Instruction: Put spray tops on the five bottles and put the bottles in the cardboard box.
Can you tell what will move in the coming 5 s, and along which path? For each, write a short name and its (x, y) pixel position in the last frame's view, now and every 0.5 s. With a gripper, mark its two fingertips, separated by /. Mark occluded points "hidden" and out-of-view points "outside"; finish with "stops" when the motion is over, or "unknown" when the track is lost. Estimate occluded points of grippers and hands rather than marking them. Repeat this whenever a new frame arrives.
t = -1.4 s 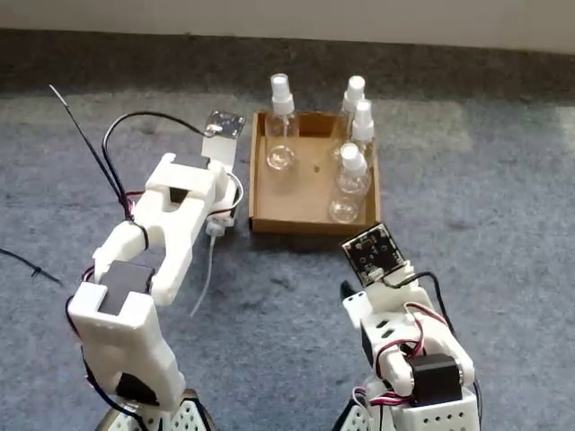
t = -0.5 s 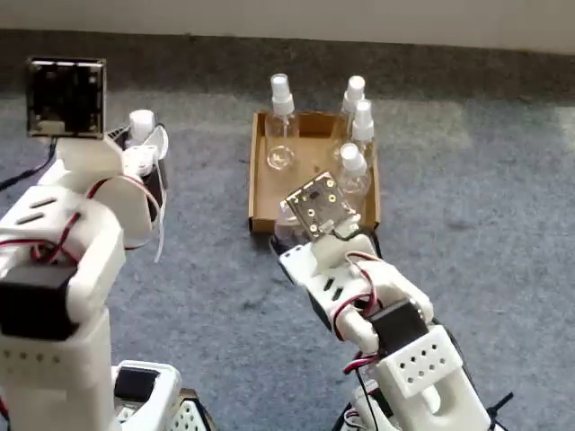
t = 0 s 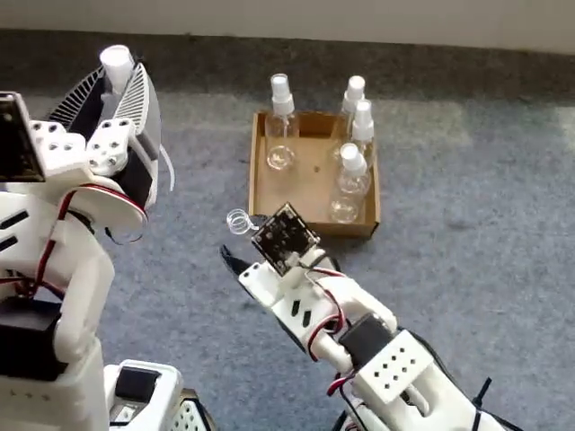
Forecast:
white spray top with tube: (130, 100) (178, 114) (225, 127) (258, 147) (271, 176) (283, 209) (284, 212) stops
clear plastic bottle: (250, 245) (257, 251) (263, 258) (266, 260) (272, 257) (284, 248) stops
left gripper: (105, 66)/(140, 61) (156, 80)/(191, 79) (208, 94)/(241, 98) (247, 114)/(278, 121) (262, 147)/(292, 154) (274, 188)/(301, 196) (256, 168)/(296, 185) (260, 178)/(297, 197) (249, 178)/(293, 196) (268, 160)/(304, 174) (253, 165)/(281, 174)
right gripper: (222, 246)/(254, 215) (228, 251)/(260, 221) (234, 255)/(266, 226) (237, 258)/(269, 228) (244, 258)/(277, 224) (259, 251)/(296, 221) (259, 251)/(296, 217) (259, 252)/(296, 217) (259, 252)/(296, 217) (257, 247)/(296, 217) (258, 242)/(298, 221)

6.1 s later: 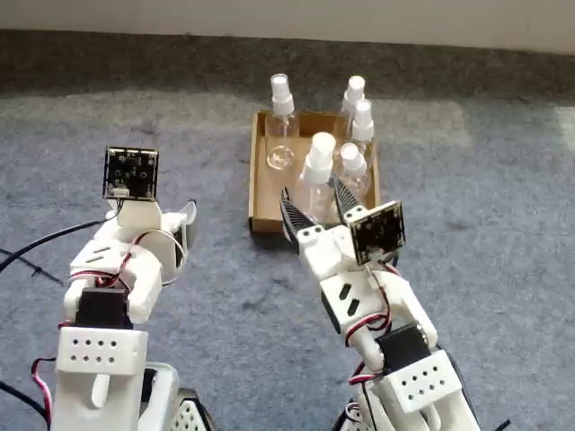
white spray top with tube: (318, 165) (270, 113) (271, 121) (269, 140) (269, 142) (269, 150) (273, 145) (278, 145) (287, 149) (283, 146) (280, 150)
clear plastic bottle: (314, 201) (274, 151) (274, 157) (272, 173) (272, 174) (272, 181) (275, 178) (278, 177) (281, 179) (280, 178) (278, 184)
right gripper: (285, 188)/(333, 176) (249, 155)/(289, 136) (247, 145)/(287, 127) (249, 164)/(284, 146) (248, 165)/(282, 148) (250, 172)/(281, 154) (252, 167)/(287, 149) (254, 167)/(291, 148) (256, 164)/(304, 143) (256, 160)/(304, 138) (255, 142)/(307, 118)

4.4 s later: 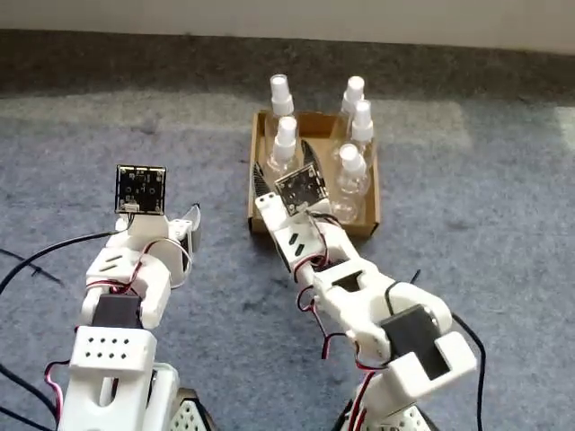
left gripper: (161, 202)/(197, 204) (161, 202)/(197, 204) (161, 202)/(197, 204) (159, 202)/(196, 204) (127, 202)/(165, 200) (122, 221)/(150, 223) (127, 246)/(145, 253) (137, 274)/(151, 281) (144, 291)/(155, 298) stops
right gripper: (256, 162)/(304, 140) (256, 153)/(306, 129) (252, 99)/(311, 73) (276, 136)/(302, 121) (327, 214)/(338, 208) (363, 241)/(372, 239) (388, 251)/(397, 252) (391, 251)/(400, 252) stops

